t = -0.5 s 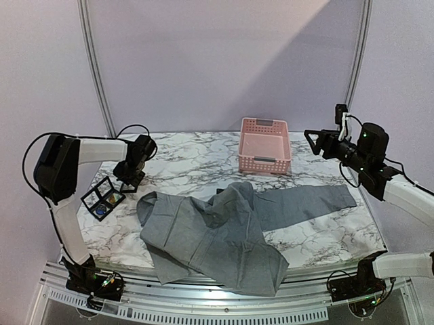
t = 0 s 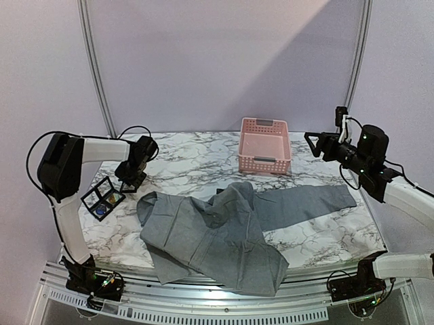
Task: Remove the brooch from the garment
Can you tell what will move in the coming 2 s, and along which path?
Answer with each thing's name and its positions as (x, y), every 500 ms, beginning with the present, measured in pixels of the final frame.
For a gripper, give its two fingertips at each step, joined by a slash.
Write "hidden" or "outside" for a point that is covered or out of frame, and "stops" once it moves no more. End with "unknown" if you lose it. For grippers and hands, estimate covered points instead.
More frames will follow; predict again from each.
robot's left gripper: (126, 181)/(126, 181) (126, 182)/(130, 185) (126, 176)/(135, 181) (117, 165)/(138, 171) (103, 151)/(129, 148)
robot's right gripper: (305, 134)/(321, 134) (306, 136)/(321, 136) (306, 135)/(322, 136) (303, 139)/(322, 140) (327, 135)/(347, 142)

